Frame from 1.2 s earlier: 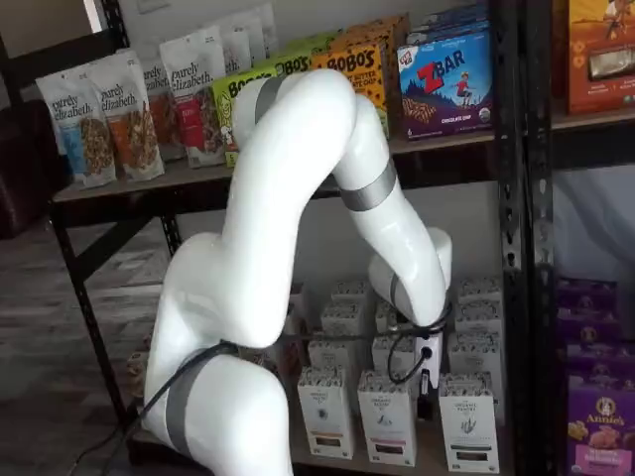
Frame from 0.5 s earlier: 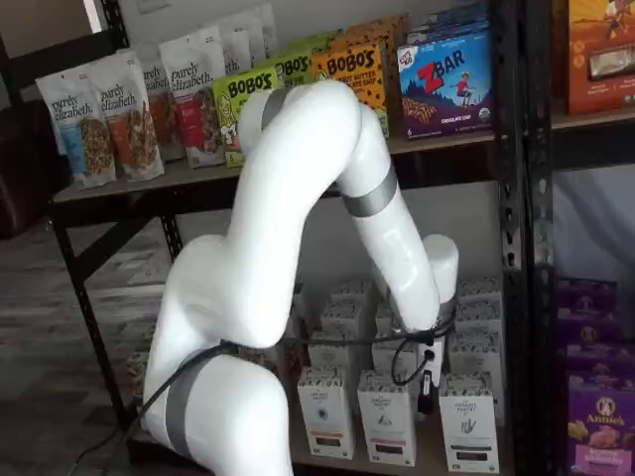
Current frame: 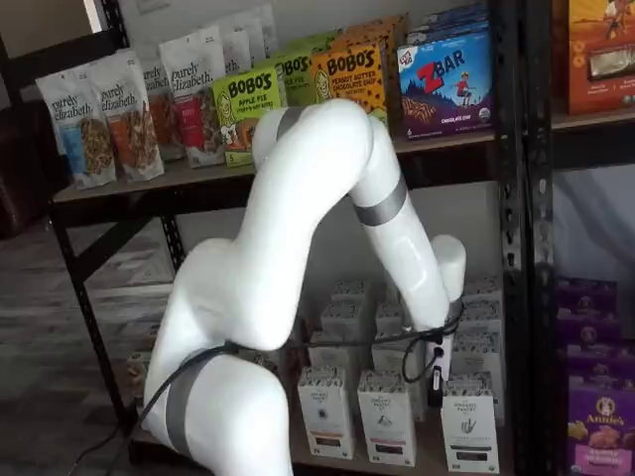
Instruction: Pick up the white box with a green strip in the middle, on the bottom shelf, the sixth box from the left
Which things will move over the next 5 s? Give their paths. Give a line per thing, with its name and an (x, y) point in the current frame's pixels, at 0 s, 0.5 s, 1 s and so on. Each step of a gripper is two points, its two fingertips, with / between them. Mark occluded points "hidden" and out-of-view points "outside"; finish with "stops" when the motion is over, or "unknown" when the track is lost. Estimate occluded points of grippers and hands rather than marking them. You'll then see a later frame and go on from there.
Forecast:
white box with green strip: (469, 423) (469, 423) (469, 423) (469, 423) (469, 423) (468, 422) (467, 426) (458, 435) (440, 440) (419, 444) (403, 423)
gripper: (433, 396)/(435, 357) (443, 397)/(445, 359) (453, 404)/(453, 369) (453, 411)/(454, 376) (453, 407)/(453, 381) (453, 405)/(454, 381) (452, 406)/(452, 386) (445, 416)/(445, 395) (425, 426)/(427, 405) (402, 424)/(404, 403) (384, 398)/(388, 376)

